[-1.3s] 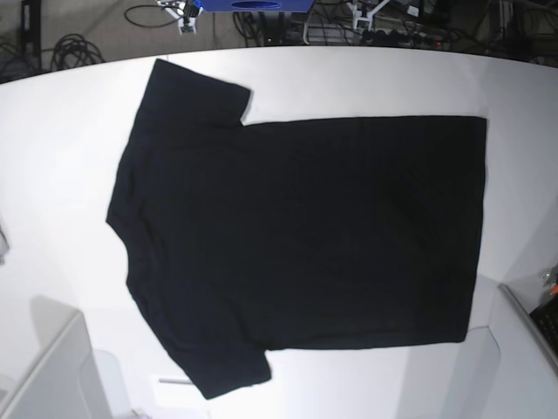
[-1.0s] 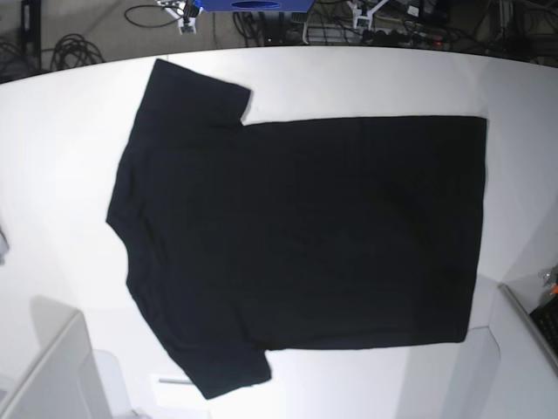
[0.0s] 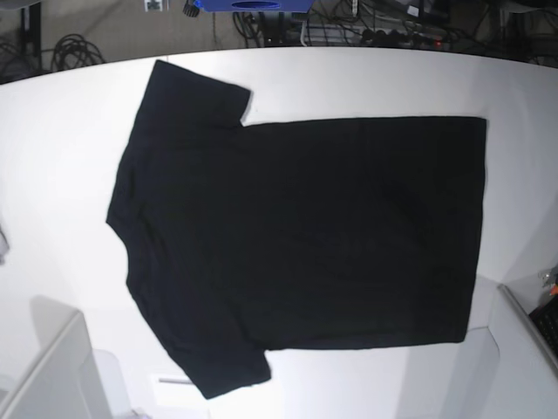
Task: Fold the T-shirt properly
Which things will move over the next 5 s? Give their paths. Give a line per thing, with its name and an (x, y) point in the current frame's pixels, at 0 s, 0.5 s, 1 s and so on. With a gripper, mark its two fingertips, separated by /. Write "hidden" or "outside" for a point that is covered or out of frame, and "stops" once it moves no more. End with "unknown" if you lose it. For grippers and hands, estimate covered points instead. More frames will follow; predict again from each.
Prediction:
robot's left gripper: outside outside (455, 34)/(455, 34) (513, 55)/(493, 57) (503, 65)/(479, 70) (497, 74)/(474, 80) (507, 87)/(486, 96) (509, 86)/(489, 95) (505, 93)/(486, 104) (501, 113)/(483, 125) (488, 129)/(471, 140)
robot's right gripper: outside (120, 6)/(120, 6) (94, 53)/(94, 53) (149, 105)/(131, 101) (141, 108)/(119, 100) (152, 100)/(130, 94) (158, 98)/(136, 93) (161, 106)/(147, 102) (159, 102)/(159, 102) stops

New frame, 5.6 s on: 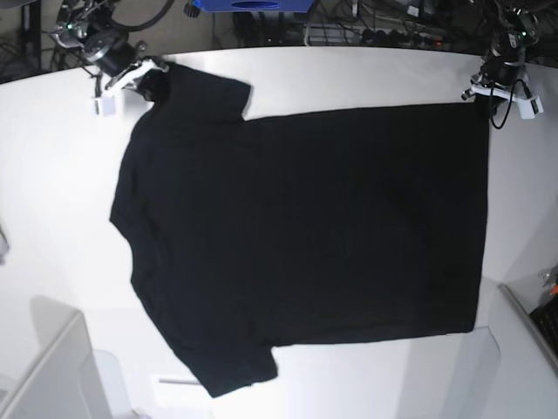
black T-shirt: (296, 224) (295, 208) (295, 201) (295, 203) (295, 208) (295, 224) (296, 237) (296, 241) stops
robot's left gripper: (483, 115)/(482, 116) (485, 101)/(484, 102) (485, 101)/(484, 101) (482, 121)/(481, 121) (483, 141)/(483, 141) (489, 145)/(489, 146) (496, 163)/(496, 164) (495, 179)/(495, 180) (487, 190)/(486, 191) (488, 194)/(488, 195) (505, 205)/(487, 223)
robot's right gripper: (157, 100)/(156, 100) (149, 73)/(148, 73) (144, 89)/(143, 89) (143, 111)/(142, 111) (142, 142)/(141, 142) (139, 169)/(138, 169) (141, 202)/(140, 202) (151, 228)/(150, 228) (150, 234)/(149, 234) (150, 235)/(149, 235) (157, 239)/(141, 232)

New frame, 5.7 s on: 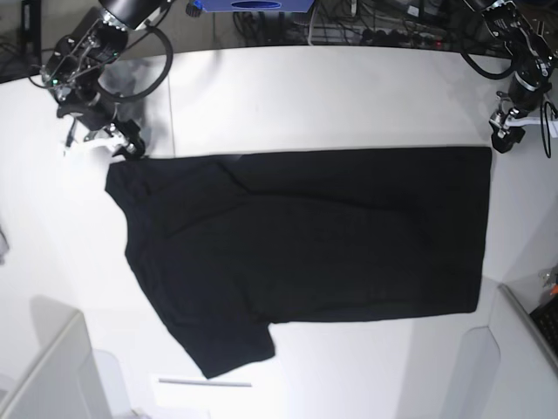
black T-shirt: (296, 244) (296, 244) (296, 243) (294, 232) (293, 207) (291, 186) (289, 174) (288, 162) stops
robot's left gripper: (514, 132)/(501, 152) (499, 150)/(486, 169) (478, 170)/(477, 172) (483, 163)/(482, 165) (485, 133)/(484, 133) (485, 116)/(484, 117) (481, 101)/(479, 102) (478, 89)/(476, 90) (477, 88)/(476, 89) (496, 93)/(469, 103) outside/(536, 138)
robot's right gripper: (129, 162)/(119, 148) (129, 176)/(121, 161) (127, 184)/(119, 169) (112, 165)/(111, 164) (105, 127)/(105, 127) (105, 112)/(105, 111) (96, 97)/(95, 97) (95, 84)/(94, 83) (97, 87)/(92, 81) (83, 100)/(73, 88) (95, 192)/(81, 183)

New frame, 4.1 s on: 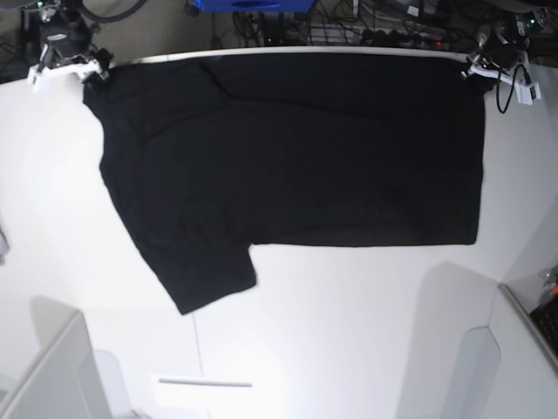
robot's left gripper: (479, 88)/(474, 91) (513, 97)/(487, 109) (554, 138)/(535, 147) (531, 163)/(531, 163) (536, 153)/(519, 160) (535, 164)/(519, 172) (524, 214)/(506, 221) (502, 239)/(485, 246) (484, 238)/(468, 245) (471, 242)/(470, 242) (476, 249)/(475, 249)
robot's right gripper: (96, 93)/(87, 81) (73, 101)/(63, 88) (111, 211)/(95, 202) (142, 285)/(118, 275) (169, 286)/(144, 279) (158, 282)/(150, 279) (157, 279)/(156, 279) (157, 280)/(156, 280) (157, 280)/(156, 280) (154, 280)/(154, 280) (146, 280)/(146, 280)

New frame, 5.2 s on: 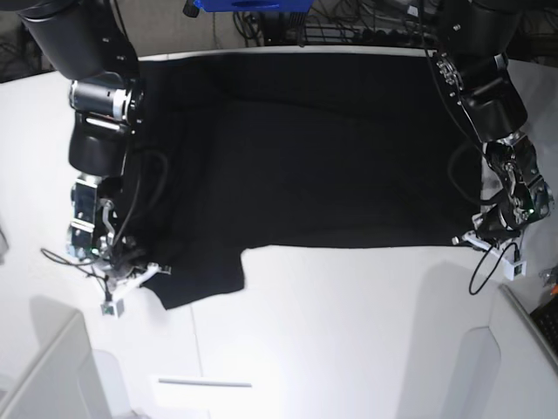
black T-shirt: (287, 160) (286, 158) (285, 156) (285, 152) (285, 145) (285, 139) (285, 132) (285, 128) (285, 125) (285, 123) (285, 120)
robot's left gripper: (474, 247)/(473, 248) (474, 244)/(473, 244) (472, 233)/(472, 233) (479, 223)/(479, 223) (489, 218)/(489, 218) (483, 204)/(482, 204) (485, 194)/(484, 194) (483, 181)/(482, 182) (483, 184)/(482, 184) (487, 177)/(486, 178) (487, 173)/(486, 173)
robot's right gripper: (139, 288)/(139, 288) (130, 281)/(130, 281) (129, 272)/(129, 272) (123, 262)/(122, 262) (117, 251)/(117, 251) (115, 228)/(114, 228) (112, 206)/(112, 206) (105, 180)/(104, 180) (105, 160)/(104, 160) (106, 155)/(105, 155) (108, 137)/(107, 137)

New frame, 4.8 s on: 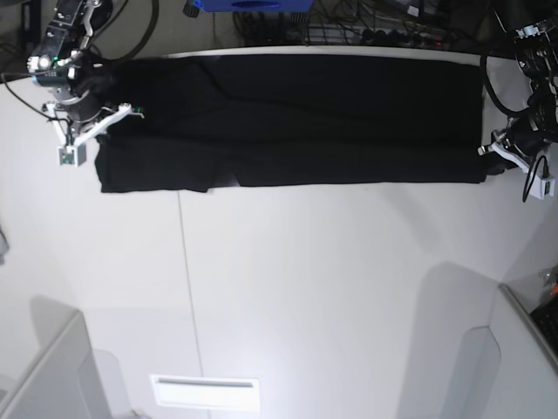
black T-shirt: (285, 121) (286, 118) (286, 115) (285, 112) (286, 110) (287, 109) (288, 108) (286, 118) (284, 136) (279, 172) (280, 171)
robot's left gripper: (487, 173)/(486, 173) (490, 167)/(489, 167) (487, 154)/(487, 154) (486, 151)/(485, 151) (484, 137)/(483, 137) (486, 126)/(485, 126) (495, 126)/(475, 126) (482, 129)/(482, 129) (457, 133)/(457, 133) (462, 185)/(462, 186) (494, 184)/(494, 184)
robot's right gripper: (108, 147)/(107, 147) (108, 130)/(108, 130) (110, 121)/(109, 121) (86, 111)/(85, 111) (112, 112)/(112, 112) (109, 109)/(109, 109) (94, 108)/(84, 106) (111, 118)/(110, 118) (114, 143)/(114, 143) (114, 187)/(114, 187) (110, 197)/(110, 197)

